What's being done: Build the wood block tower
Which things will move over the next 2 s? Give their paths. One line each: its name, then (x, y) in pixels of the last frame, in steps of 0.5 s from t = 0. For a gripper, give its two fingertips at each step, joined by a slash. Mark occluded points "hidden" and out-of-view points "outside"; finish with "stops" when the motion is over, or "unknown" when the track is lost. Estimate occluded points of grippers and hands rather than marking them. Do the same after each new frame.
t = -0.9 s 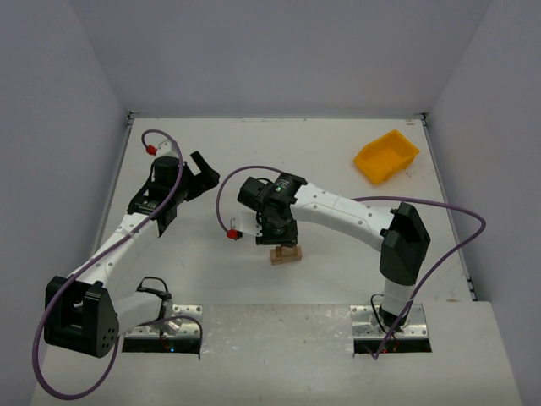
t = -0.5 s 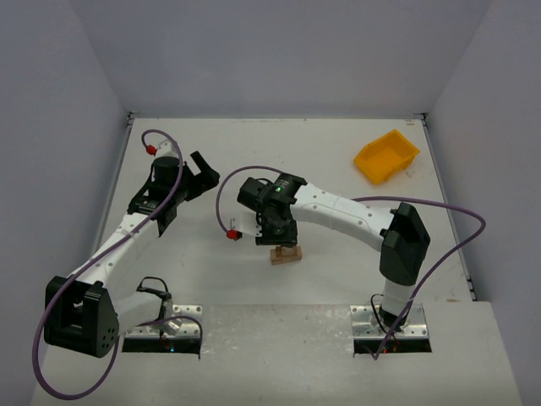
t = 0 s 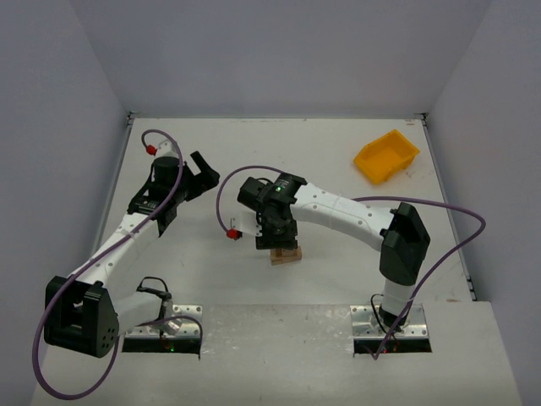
robot's left gripper: (192, 185)/(217, 175) (192, 185)/(217, 175) (191, 183)/(216, 173) (185, 186)/(210, 176) (178, 183)/(204, 172)
robot's right gripper: (289, 248)/(289, 234) (287, 255)/(287, 224) (300, 177)/(321, 154) (346, 216)/(374, 221) (354, 202)/(382, 211)

